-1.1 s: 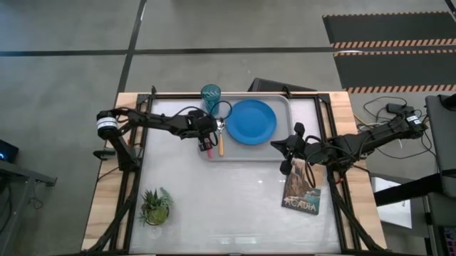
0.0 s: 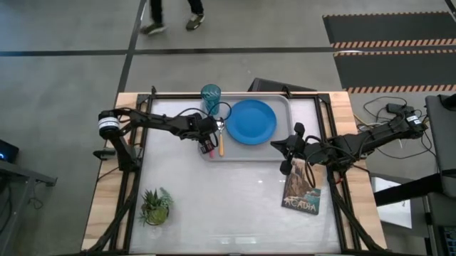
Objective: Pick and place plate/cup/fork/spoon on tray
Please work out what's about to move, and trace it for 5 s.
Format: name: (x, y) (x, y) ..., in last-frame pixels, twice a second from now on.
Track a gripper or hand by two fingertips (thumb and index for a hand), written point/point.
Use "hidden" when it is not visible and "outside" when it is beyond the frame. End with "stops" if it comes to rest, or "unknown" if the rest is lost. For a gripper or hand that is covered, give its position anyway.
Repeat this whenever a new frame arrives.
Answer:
human hand on the right: outside outside (102, 22)/(109, 27) (79, 81)/(89, 86) (66, 136)/(80, 141) outside outside outside outside outside outside
robot's left gripper: (207, 135)/(207, 135) (209, 133)/(209, 133) (206, 133)/(206, 133) (210, 133)/(210, 133) (208, 133)/(208, 133) (211, 133)/(211, 133) (213, 134)/(213, 134) (213, 147)/(213, 147) (203, 147)/(203, 147) (196, 149)/(196, 149) (190, 148)/(190, 148)
robot's right gripper: (271, 143)/(271, 143) (271, 144)/(271, 144) (271, 144)/(271, 144) (271, 144)/(271, 144) (271, 144)/(271, 144) (271, 144)/(271, 144) (272, 144)/(272, 144) (270, 155)/(270, 155) (278, 156)/(278, 156) (284, 159)/(284, 159) (295, 158)/(295, 158)

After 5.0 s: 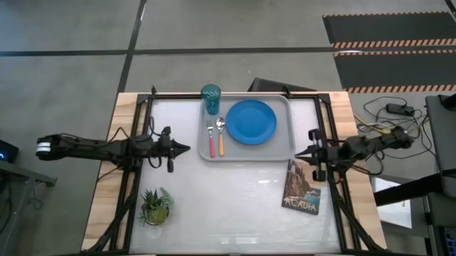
robot's left gripper: (190, 148)/(190, 148) (187, 148)/(187, 148) (185, 156)/(185, 156) (187, 154)/(187, 154) (188, 156)/(188, 156) (188, 157)/(188, 157) (189, 159)/(189, 159) (189, 160)/(189, 160) stops
robot's right gripper: (295, 158)/(295, 158) (296, 160)/(296, 160) (297, 174)/(297, 174) (293, 165)/(293, 165) stops

